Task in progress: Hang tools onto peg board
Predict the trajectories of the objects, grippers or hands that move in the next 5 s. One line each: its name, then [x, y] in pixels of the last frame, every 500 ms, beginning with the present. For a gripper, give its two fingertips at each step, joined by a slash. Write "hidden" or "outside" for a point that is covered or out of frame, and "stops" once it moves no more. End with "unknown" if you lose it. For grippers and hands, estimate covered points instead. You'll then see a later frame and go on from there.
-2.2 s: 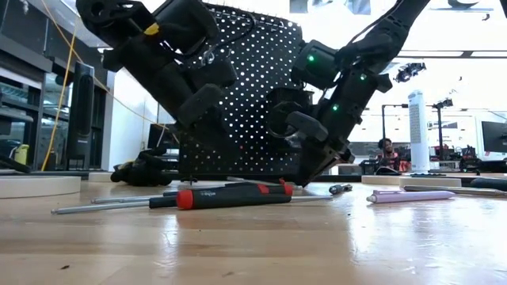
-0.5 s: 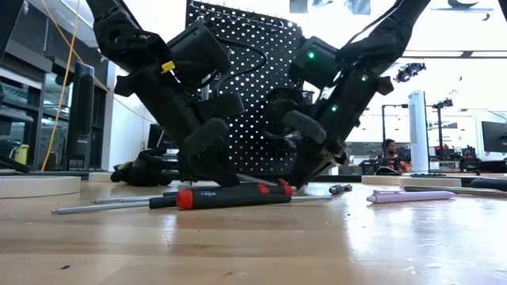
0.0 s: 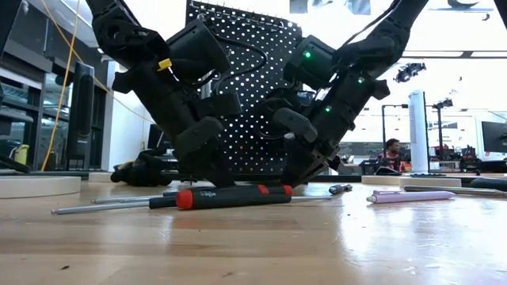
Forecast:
silver combination wrench: [248, 185] [246, 185] [236, 183] [226, 155] [194, 72] [179, 32] [180, 37] [177, 45] [178, 53] [178, 55] [215, 77]
robot's left gripper: [221, 192]/[224, 194] [211, 198]/[212, 199] [203, 191]/[204, 191] [207, 144]/[208, 141] [176, 63]/[173, 55] [173, 26]/[174, 25] [177, 32]/[178, 34] [171, 37]/[172, 39] [171, 47]/[173, 50] [166, 56]/[170, 56] [144, 105]/[154, 93]
robot's right gripper: [294, 205]/[294, 205] [292, 204]/[292, 204] [293, 170]/[293, 170] [289, 139]/[289, 139] [290, 135]/[290, 135] [290, 121]/[290, 121] [290, 121]/[290, 121] [292, 123]/[292, 123] [292, 123]/[292, 123] [297, 123]/[297, 123] [352, 156]/[352, 156]

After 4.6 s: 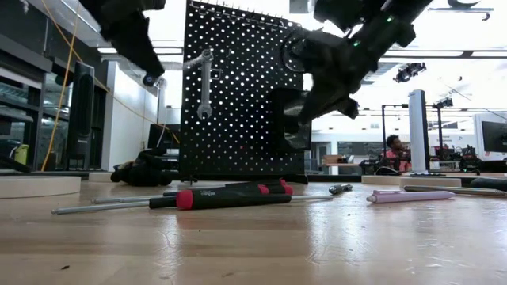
silver combination wrench: [182, 66] [223, 79] [233, 71] [206, 71] [194, 74] [223, 79] [223, 79] [210, 81] [198, 80] [206, 81] [218, 81]
black and silver pen: [341, 189] [341, 189] [346, 188] [350, 188] [353, 188] [353, 188] [359, 188] [374, 188] [382, 188] stops
robot's left gripper: [161, 63]/[165, 59] [144, 109]/[155, 95] [146, 108]/[157, 93] [146, 108]/[155, 93] [145, 112]/[153, 96] [143, 112]/[149, 95] [137, 115]/[143, 97] [150, 110]/[158, 92] [165, 109]/[180, 90] stops
robot's right gripper: [302, 120]/[302, 120] [352, 164]/[353, 164] [334, 177]/[350, 182] [344, 158]/[366, 162] [371, 175]/[396, 177] [368, 180]/[391, 182] [384, 204]/[390, 204] [359, 157]/[360, 157] [375, 143]/[377, 144] [361, 177]/[375, 179] [355, 196]/[373, 195]

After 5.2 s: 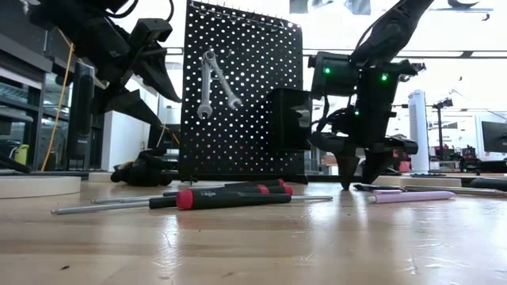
silver combination wrench: [222, 80] [220, 81] [209, 82] [206, 82] [204, 82] [205, 82] [205, 82] stops
black and silver pen: [379, 188] [379, 188] [382, 188] [383, 188] [387, 188] [399, 189] [411, 189] [418, 189] [417, 189] [391, 189] [374, 188]
robot's left gripper: [163, 109]/[181, 88] [163, 109]/[181, 88] [163, 109]/[180, 89] [162, 110]/[180, 89] [162, 110]/[180, 89] [162, 110]/[179, 90] [162, 110]/[179, 90] [162, 110]/[179, 90] [162, 110]/[179, 90] [167, 102]/[183, 78] [194, 70]/[205, 38]
robot's right gripper: [349, 196]/[366, 195] [356, 199]/[365, 198] [361, 198]/[371, 198] [353, 196]/[362, 196] [361, 199]/[363, 199] [367, 181]/[367, 181] [365, 131]/[365, 131] [377, 175]/[387, 173] [389, 209]/[394, 204] [374, 189]/[374, 189] [353, 140]/[353, 141]

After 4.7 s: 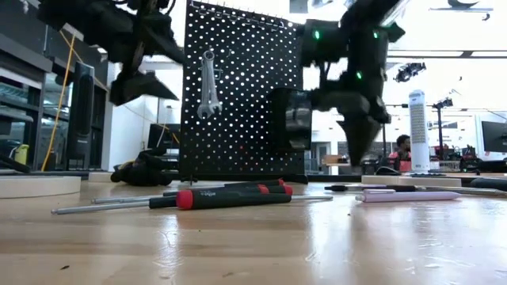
black and silver pen: [374, 188] [374, 188] [374, 188] [367, 184] [361, 183] [363, 188] stops
robot's left gripper: [183, 84]/[195, 54] [210, 67]/[217, 40] [299, 112]/[300, 112] [332, 161]/[332, 161] [336, 162]/[336, 162] [337, 166]/[337, 166] [334, 155]/[334, 155] [336, 155]/[336, 155] [334, 158]/[334, 158] [334, 162]/[334, 162] [330, 174]/[330, 174]
robot's right gripper: [355, 165]/[355, 165] [380, 155]/[380, 155] [420, 141]/[420, 141] [422, 93]/[422, 93] [425, 93]/[425, 93] [430, 97]/[430, 97] [428, 97]/[428, 97] [425, 97]/[425, 97] stops

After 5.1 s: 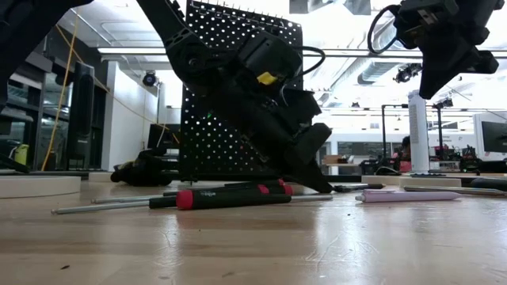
black and silver pen: [359, 188] [361, 188] [363, 188] [365, 186] [366, 179] [368, 171] [375, 188] stops
robot's left gripper: [330, 175]/[330, 175] [336, 152]/[336, 152] [335, 171]/[335, 171] [349, 139]/[349, 139] [353, 153]/[353, 153] [365, 173]/[365, 173] [367, 131]/[367, 131] [357, 156]/[357, 156] [357, 157]/[357, 157] [363, 153]/[363, 153] [358, 163]/[358, 163]
robot's right gripper: [422, 98]/[422, 98] [413, 109]/[413, 109] stops

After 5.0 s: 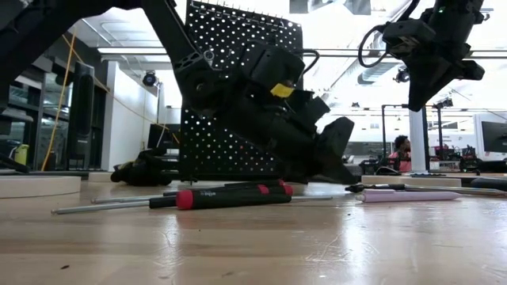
black and silver pen: [375, 188] [377, 184] [379, 180] [377, 178] [367, 163] [363, 85] hidden hidden hidden hidden hidden
robot's left gripper: [358, 163]/[358, 163] [350, 180]/[350, 180] [346, 194]/[346, 194] [346, 195]/[346, 195] [343, 181]/[343, 181] [276, 64]/[276, 64] outside outside outside outside outside
robot's right gripper: [411, 110]/[412, 110] [412, 110]/[412, 110] [402, 130]/[403, 130] [413, 178]/[397, 175] [404, 188]/[403, 188] [404, 110]/[404, 110] [313, 43]/[313, 44] [303, 33]/[304, 34] outside outside outside

